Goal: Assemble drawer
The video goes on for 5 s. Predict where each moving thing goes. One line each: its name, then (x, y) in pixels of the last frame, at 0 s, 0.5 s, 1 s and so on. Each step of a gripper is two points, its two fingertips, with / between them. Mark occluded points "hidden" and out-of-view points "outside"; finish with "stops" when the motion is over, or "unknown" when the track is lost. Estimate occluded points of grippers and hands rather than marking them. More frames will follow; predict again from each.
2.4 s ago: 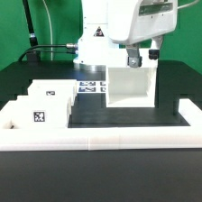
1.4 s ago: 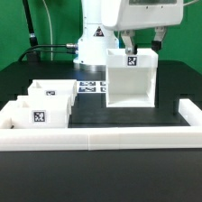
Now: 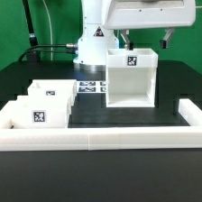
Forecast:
white drawer housing: (131, 78) (131, 78) (131, 78) (131, 78) (131, 77) (130, 78) (131, 84) (133, 92) (135, 96) (141, 94) (148, 94)
gripper: (134, 50)/(162, 49) (136, 52)/(165, 50) (138, 56)/(166, 55) (145, 59)/(163, 59) (153, 59)/(155, 59) (153, 59)/(154, 59) (153, 64)/(155, 64) (160, 74)/(162, 74) (161, 74)/(163, 74) (170, 76)/(172, 76) (173, 73)/(175, 73)

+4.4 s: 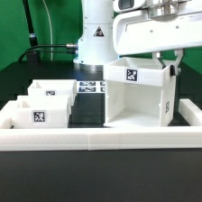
white drawer housing: (140, 94) (146, 94) (153, 94) (161, 94) (168, 94) (173, 99) stops
gripper: (170, 76)/(172, 75) (172, 74)/(174, 74) (170, 73)/(171, 74) (170, 74)/(171, 75) (180, 81)/(181, 81) (185, 85)/(186, 86) (183, 83)/(190, 85) (179, 81)/(196, 84) (154, 53)/(181, 46) (139, 54)/(173, 47) (108, 54)/(147, 46)

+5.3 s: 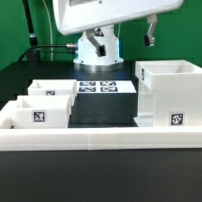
white drawer with knob: (41, 114) (41, 114) (41, 114) (41, 114) (41, 114) (41, 114) (41, 114) (41, 114) (42, 113) (47, 107) (53, 105)
gripper: (104, 55)/(142, 47) (76, 72)/(111, 69) (70, 78)/(104, 75) (59, 88)/(92, 86) (52, 99)/(84, 97) (52, 109)/(84, 108) (53, 113)/(82, 112) (65, 113)/(70, 113) (66, 113)/(68, 113) (72, 106)/(74, 106) (73, 105)/(75, 105)

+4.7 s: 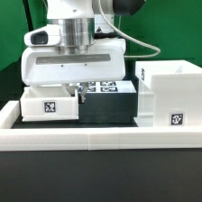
white drawer with knob: (50, 104) (54, 106) (59, 107) (69, 109) (77, 110) (84, 112) (88, 112) (92, 113) (99, 114) (103, 115) (112, 116)
gripper: (74, 104)/(76, 104) (73, 105)/(75, 104) (74, 105)/(75, 104) (77, 105)/(78, 105) (77, 106)/(78, 105) (79, 106)/(79, 105) (85, 107)/(86, 106) (88, 107)/(88, 106) (89, 108)/(89, 108) (92, 109)/(92, 108) (98, 110)/(98, 110)

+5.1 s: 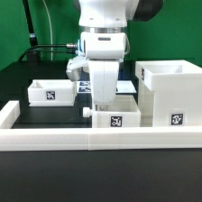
white drawer with knob: (115, 116) (115, 116) (120, 117) (121, 119) (121, 119) (122, 119) (124, 119) (124, 118) (124, 118) (125, 118) (126, 118)
gripper: (100, 110)/(100, 110) (100, 111)/(100, 110) (106, 113)/(105, 112) (105, 113)/(105, 112) (105, 114)/(105, 113) (106, 114)/(105, 113) (109, 114)/(109, 113) (108, 114)/(108, 113) (110, 115)/(110, 114) (113, 115)/(113, 114) (112, 115)/(112, 114)

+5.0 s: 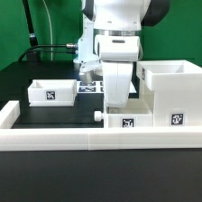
white drawer with knob: (126, 118) (125, 118) (124, 118) (125, 118) (126, 118) (130, 118) (133, 118) stops
gripper: (112, 115)/(112, 114) (113, 115)/(112, 114) (110, 115)/(110, 114) (112, 115)/(111, 114) (109, 114)/(109, 114) (114, 114)/(113, 114) (117, 115)/(116, 114) (118, 114)/(118, 113) (116, 104)/(114, 93) (101, 95)/(99, 84) (91, 105)/(89, 93)

